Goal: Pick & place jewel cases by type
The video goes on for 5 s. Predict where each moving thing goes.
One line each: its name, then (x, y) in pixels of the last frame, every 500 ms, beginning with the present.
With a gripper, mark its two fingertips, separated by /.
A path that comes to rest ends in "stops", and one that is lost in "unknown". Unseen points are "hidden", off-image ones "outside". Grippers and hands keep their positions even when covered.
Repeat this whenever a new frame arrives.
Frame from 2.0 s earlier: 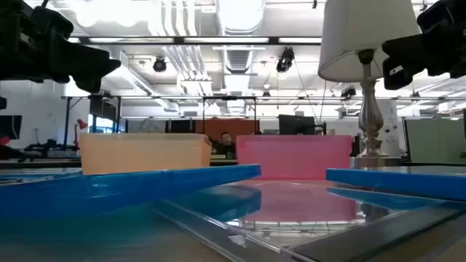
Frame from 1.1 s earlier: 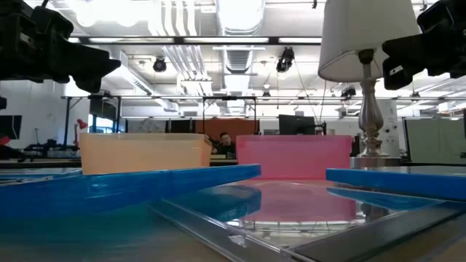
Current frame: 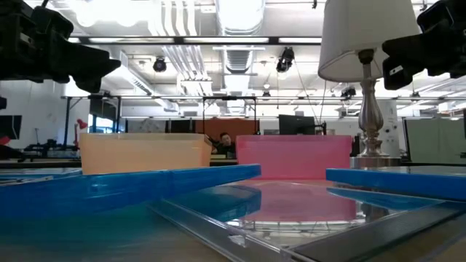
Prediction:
robot's left gripper: (119, 73)/(109, 66) (122, 75)/(113, 72) (127, 69)/(124, 73) (125, 64)/(121, 47) (125, 69)/(121, 52) (124, 60)/(120, 41) (132, 44)/(129, 26) (186, 17)/outside (224, 53)/(230, 28) (282, 88)/(292, 65) (354, 156)/(383, 140)
robot's right gripper: (383, 55)/(383, 55) (361, 58)/(361, 58) (355, 65)/(355, 65) (355, 83)/(356, 83) (439, 168)/(440, 169) (432, 139)/(453, 157) (430, 142)/(446, 155) (444, 155)/(455, 167) outside outside outside

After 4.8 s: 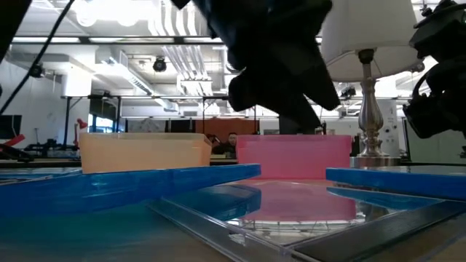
blue Blu-ray case: (408, 180) (412, 182) (408, 161) (399, 124) (372, 106) (318, 117) (273, 129) (280, 152) (290, 171) (289, 173) (287, 174)
pink plastic bin: (293, 157) (293, 157) (292, 157) (290, 157) (288, 157) (286, 157) (285, 156) stops
robot's left gripper: (319, 127)/(337, 109) (401, 176)/(443, 160) (402, 167)/(437, 153) (366, 130)/(391, 120) (278, 29)/(295, 22) outside (167, 13)/(179, 3) (140, 24)/(148, 16) (119, 32)/(125, 23) stops
robot's right gripper: outside outside outside outside (375, 73)/(379, 77) (313, 98)/(316, 102) (275, 119)/(280, 123) (289, 123)/(313, 128) (268, 138)/(289, 139) (249, 147)/(272, 150) (301, 102)/(319, 101)

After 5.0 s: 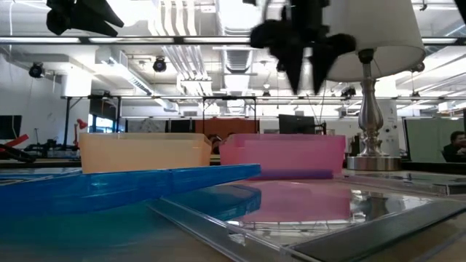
blue Blu-ray case: (287, 174) (287, 174) (299, 174) (293, 172) (298, 175) stops
pink plastic bin: (282, 156) (282, 156) (297, 156) (290, 155) (295, 156) stops
black CD jewel case: (411, 182) (411, 182) (411, 182) (411, 182) (411, 182) (411, 182) (399, 182) (387, 182) (384, 182) (382, 182) (404, 190)
clear CD jewel case with black spine: (302, 217) (302, 217) (302, 217) (302, 217) (302, 217) (302, 217) (302, 217) (302, 217) (302, 217) (302, 217) (284, 225)
robot's left gripper: (118, 33)/(124, 24) (119, 34)/(125, 25) (120, 34)/(126, 25) (120, 35)/(127, 26) (120, 35)/(127, 26) (133, 25)/(137, 13) (165, 28)/(165, 12) (215, 52)/(215, 52) (227, 119)/(227, 119) (221, 99)/(221, 99) (214, 101)/(214, 101)
robot's right gripper: (301, 102)/(319, 101) (312, 146)/(331, 144) (331, 165)/(341, 164) (333, 155)/(334, 155) (330, 151)/(337, 151) (356, 108)/(377, 112) outside (455, 202)/outside (402, 157)/(420, 168) (396, 195)/(407, 198) (432, 108)/(454, 135)

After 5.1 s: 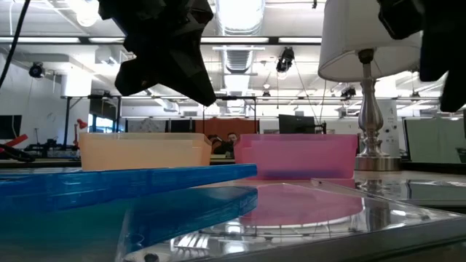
black CD jewel case: (408, 192) (408, 192) (417, 196) (421, 198) (426, 200) (428, 200) (426, 193) (422, 146) (420, 138) (417, 131) (415, 124)
clear CD jewel case with black spine: (280, 226) (280, 226) (271, 229) (262, 229) (254, 230) (253, 230) (253, 230) (244, 230) (237, 230) (229, 230) (222, 231)
robot's left gripper: (212, 99)/(213, 99) (333, 50)/(333, 49) outside outside (393, 222)/(393, 222) (417, 220)/(417, 220) (424, 234)/(424, 234) (419, 236)/(420, 236) (442, 236)/(442, 236) (405, 220)/(405, 220) (407, 170)/(407, 170)
robot's right gripper: (411, 110)/(430, 130) (372, 175)/(377, 179) (435, 206)/(436, 215) (465, 206)/(465, 217) outside outside outside outside outside outside outside

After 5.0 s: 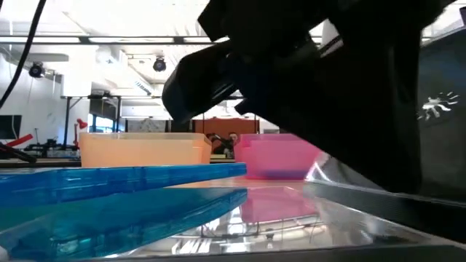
black CD jewel case: (415, 124) hidden hidden hidden hidden hidden hidden hidden (162, 28) (158, 41) (152, 62)
robot's left gripper: (407, 170)/(407, 170) outside outside outside outside outside outside outside (172, 8)/(172, 7) (149, 35)/(149, 35) (166, 61)/(166, 61)
robot's right gripper: outside outside outside outside outside outside outside outside outside/(314, 12) (302, 9)/(311, 24) (290, 21)/(298, 34)

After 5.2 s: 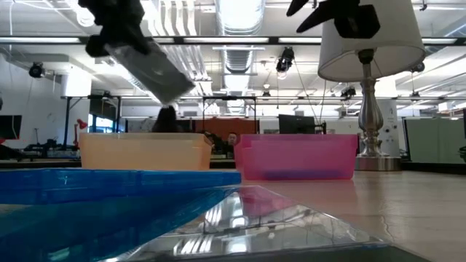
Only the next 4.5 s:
black CD jewel case: (150, 71) (146, 96) (141, 121) (144, 157) (144, 166) (144, 166) (144, 166) (144, 166) (145, 170) (145, 175)
clear CD jewel case with black spine: (215, 231) (215, 231) (215, 231) (215, 231) (215, 231) (215, 231) (212, 231) (208, 231) (198, 231) (188, 231)
blue Blu-ray case: (106, 184) (106, 184) (106, 184) (106, 184) (106, 184) (106, 184) (106, 184) (105, 185) (108, 162) (112, 139)
robot's left gripper: (148, 53)/(148, 53) (149, 75)/(149, 75) (153, 105)/(152, 104) (173, 125)/(169, 121) (181, 96)/(180, 93) (132, 25)/outside (3, 105)/outside outside outside (8, 198)/outside
robot's right gripper: (291, 27)/(299, 39) (288, 44)/(296, 54) (291, 46)/(299, 55) (294, 49)/(301, 57) (297, 49)/(302, 56) (285, 49)/(290, 59) (254, 129)/(287, 163) (187, 174)/(224, 215) (162, 167)/(184, 192) (139, 160)/(153, 178)

